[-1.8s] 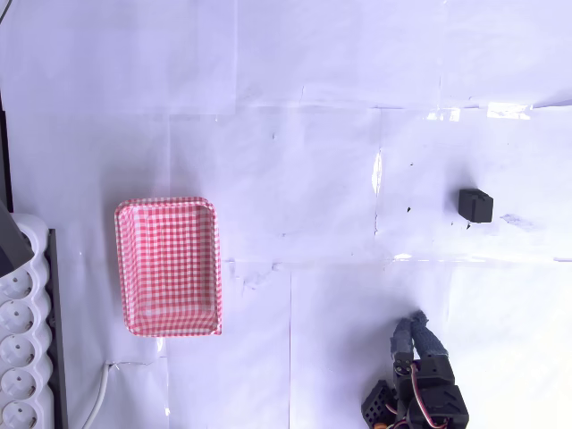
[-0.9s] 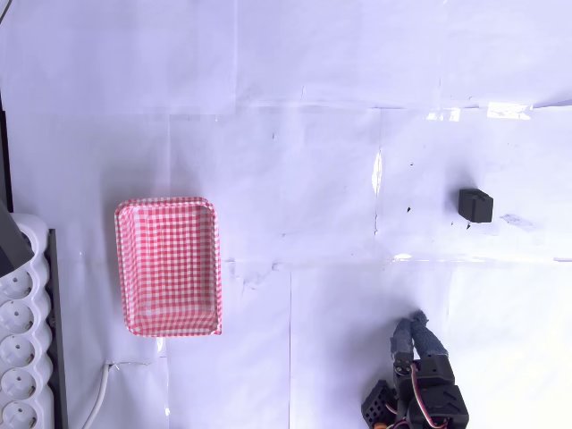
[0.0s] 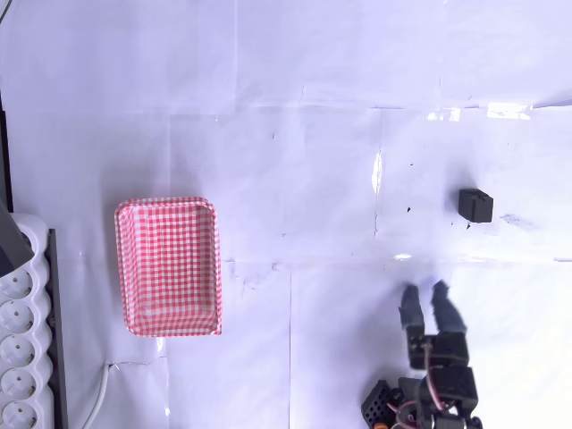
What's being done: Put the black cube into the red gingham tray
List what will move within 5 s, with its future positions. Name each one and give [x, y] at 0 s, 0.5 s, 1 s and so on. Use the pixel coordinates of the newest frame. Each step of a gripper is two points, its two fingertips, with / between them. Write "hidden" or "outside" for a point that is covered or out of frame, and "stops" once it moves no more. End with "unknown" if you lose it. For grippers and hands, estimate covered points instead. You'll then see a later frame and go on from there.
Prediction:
black cube: [476, 206] [476, 206] [476, 206] [476, 206] [476, 206] [478, 206] [480, 206] [467, 208] [400, 239] [316, 263] [242, 267]
robot gripper: [411, 287]/[441, 283] [408, 266]/[461, 261] [405, 244]/[482, 238] [404, 223]/[496, 216] [408, 203]/[500, 195] [434, 193]/[501, 191] [460, 183]/[502, 188] [447, 188]/[485, 192] [375, 229]/[415, 226] [293, 262]/[333, 246] [224, 278]/[261, 246]

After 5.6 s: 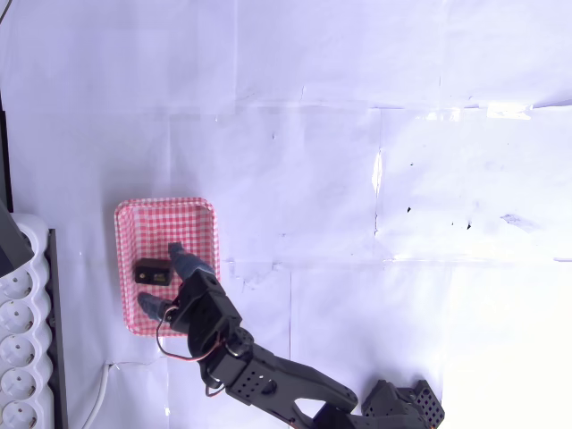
robot gripper: [141, 297]/[174, 246] [244, 284]/[266, 258] [394, 289]/[410, 280] [417, 304]/[431, 298] [408, 321]/[420, 315] stops

